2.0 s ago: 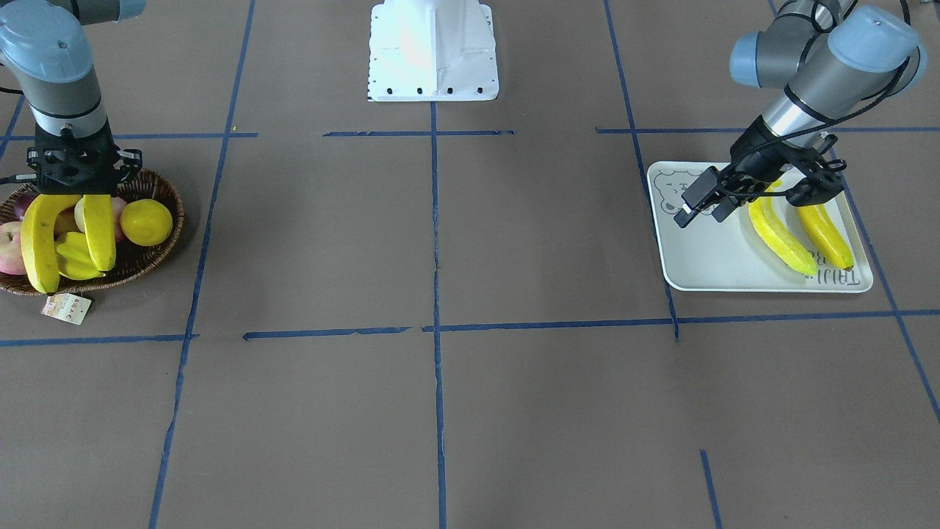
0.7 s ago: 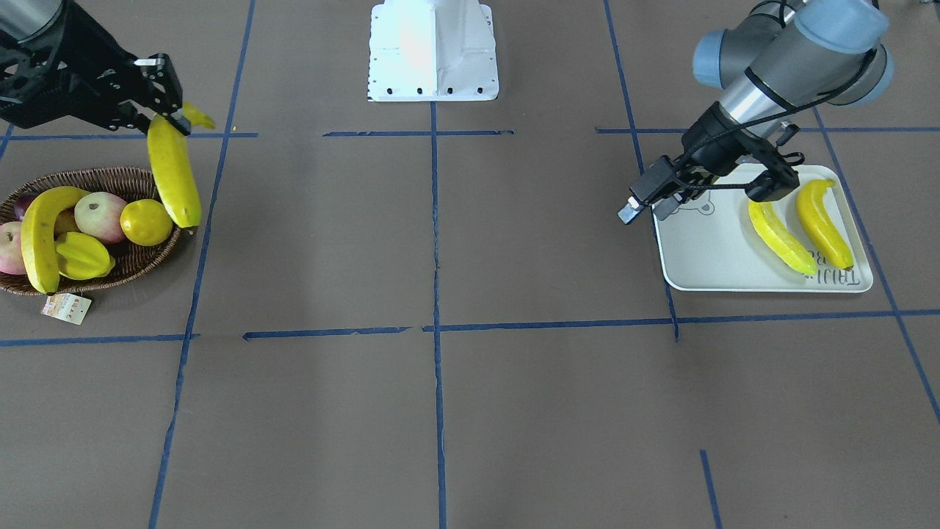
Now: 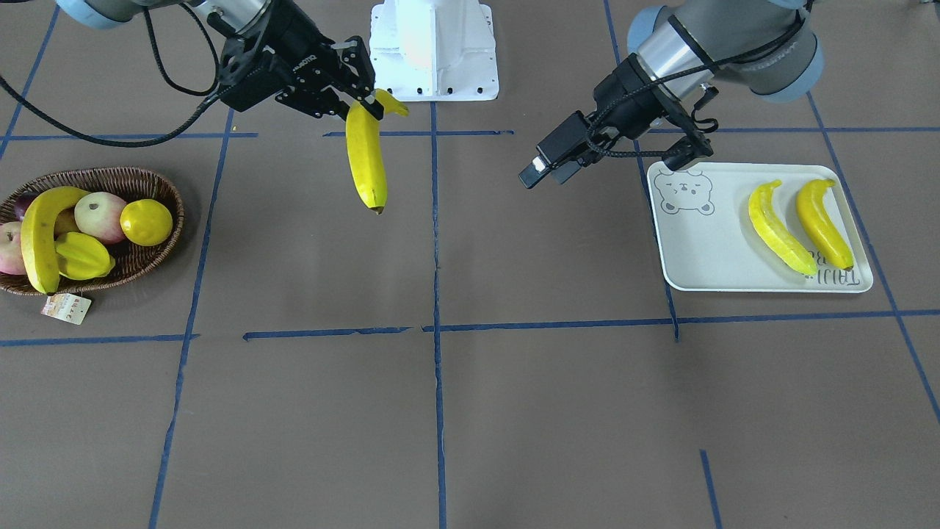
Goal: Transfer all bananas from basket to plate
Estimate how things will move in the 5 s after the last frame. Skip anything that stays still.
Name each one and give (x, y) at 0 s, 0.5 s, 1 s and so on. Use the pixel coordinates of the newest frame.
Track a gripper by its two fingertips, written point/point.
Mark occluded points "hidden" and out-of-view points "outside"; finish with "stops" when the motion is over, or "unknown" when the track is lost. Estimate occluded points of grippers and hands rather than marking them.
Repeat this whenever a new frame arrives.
yellow banana: (366, 150) (399, 134) (415, 127) (418, 126) (421, 125) (452, 142) (491, 164) (530, 186) (639, 206) (722, 220) (739, 219)
robot's left gripper: (554, 180)/(525, 183) (492, 145)/(458, 144) (456, 138)/(418, 134) (440, 132)/(404, 128) (432, 130)/(401, 126) (421, 130)/(407, 128) (428, 136)/(414, 134) (529, 199)/(515, 200) (676, 234)/(662, 237) (726, 231)/(712, 235) (744, 231)/(730, 236)
robot's right gripper: (378, 117)/(359, 127) (419, 102)/(401, 111) (431, 92)/(413, 102) (433, 90)/(415, 101) (433, 89)/(416, 99) (434, 87)/(414, 99) (440, 71)/(393, 100) (414, 75)/(366, 104) (381, 88)/(333, 114) (369, 97)/(322, 121) (362, 104)/(315, 126)

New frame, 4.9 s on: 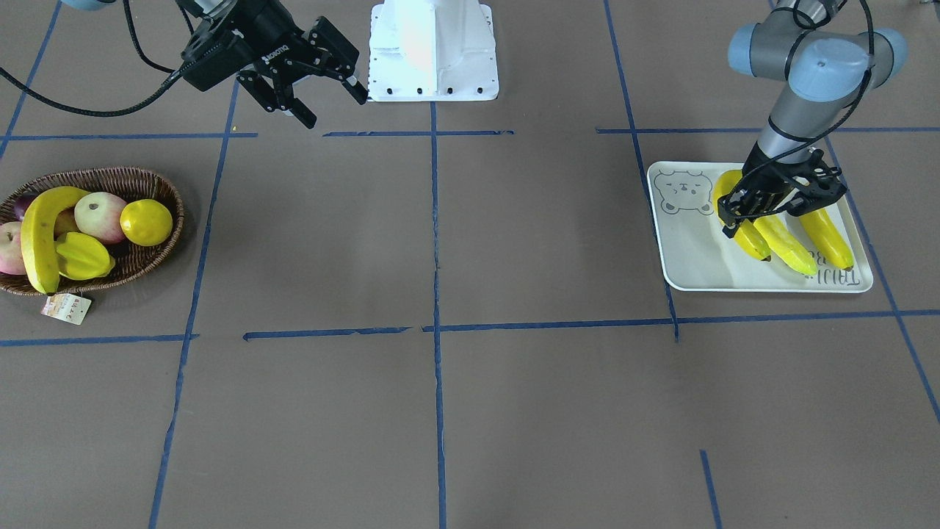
large curved yellow banana: (40, 235) (40, 235) (40, 235) (40, 235) (40, 235) (40, 235) (36, 234) (26, 232) (60, 230) (154, 229) (248, 228)
robot's left gripper: (741, 230)/(727, 235) (757, 227)/(722, 239) (747, 221)/(705, 232) (736, 221)/(694, 230) (732, 222)/(690, 231) (730, 223)/(688, 231) (729, 222)/(687, 231) (729, 222)/(687, 231) (729, 222)/(687, 231) (693, 226)/(653, 233) (595, 213)/(560, 219)
robot's right gripper: (364, 102)/(317, 125) (335, 123)/(286, 140) (245, 149)/(189, 160) (123, 157)/(66, 168) (74, 174)/(24, 182) (67, 188)/(19, 193) (72, 202)/(24, 206) (66, 206)/(33, 209) (19, 187)/(0, 190) (68, 185)/(50, 194) (247, 194)/(229, 203)

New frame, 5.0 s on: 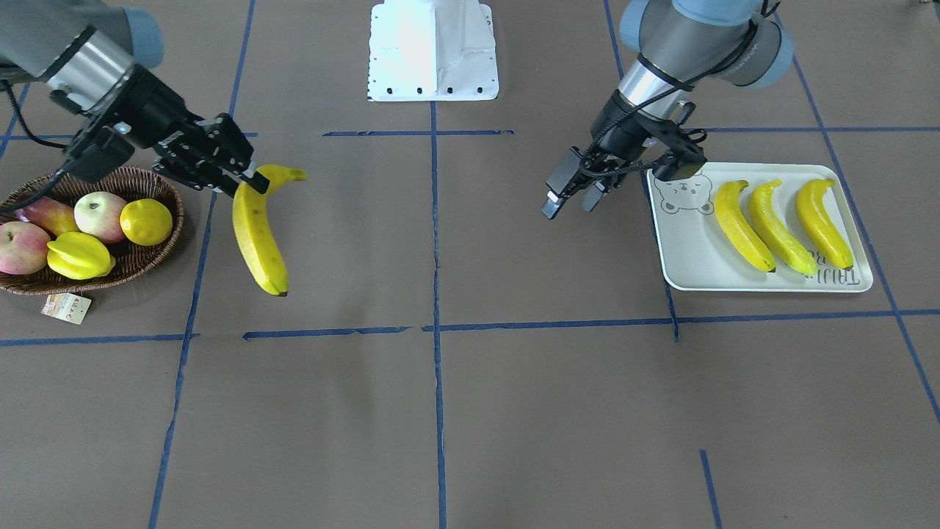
large curved yellow banana: (257, 228) (387, 191) (430, 175) (446, 166) (447, 163) (454, 167) (489, 183) (596, 205) (702, 226) stops
robot's left gripper: (585, 210)/(549, 216) (511, 181)/(473, 181) (482, 168)/(441, 165) (469, 164)/(428, 162) (452, 168)/(431, 167) (449, 170)/(435, 169) (493, 196)/(478, 196) (624, 234)/(610, 237) (716, 241)/(702, 245) (727, 242)/(713, 246) (710, 237)/(696, 242)
robot's right gripper: (261, 192)/(243, 201) (393, 156)/(373, 165) (445, 132)/(424, 142) (449, 124)/(428, 134) (449, 123)/(428, 133) (455, 106)/(420, 125) (451, 89)/(403, 117) (436, 87)/(386, 113) (429, 92)/(378, 117) (424, 96)/(373, 120) (420, 97)/(369, 121)

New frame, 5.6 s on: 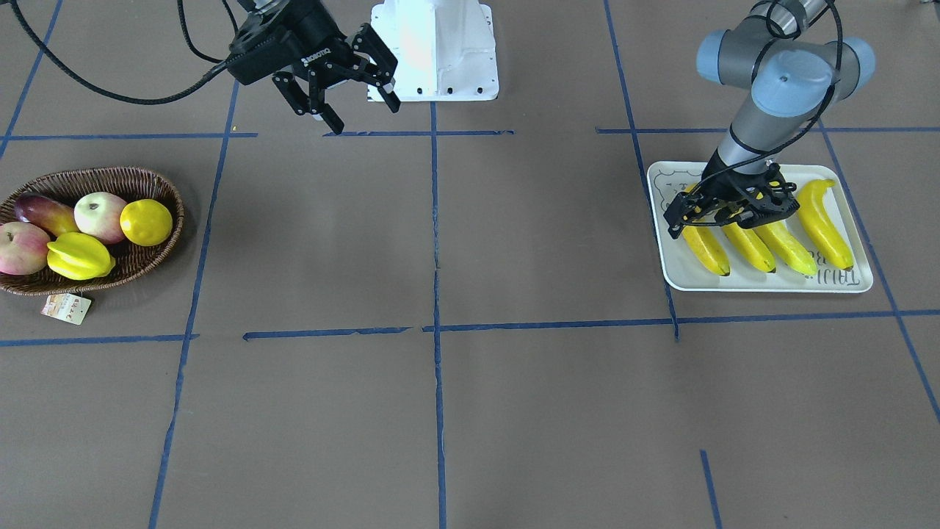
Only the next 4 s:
robot's left gripper: (714, 225)/(674, 235) (759, 217)/(711, 223) (903, 213)/(842, 213) outside/(937, 173) outside outside outside stops
robot's right gripper: (397, 111)/(345, 132) (304, 147)/(242, 163) (149, 179)/(77, 197) outside outside outside outside outside outside

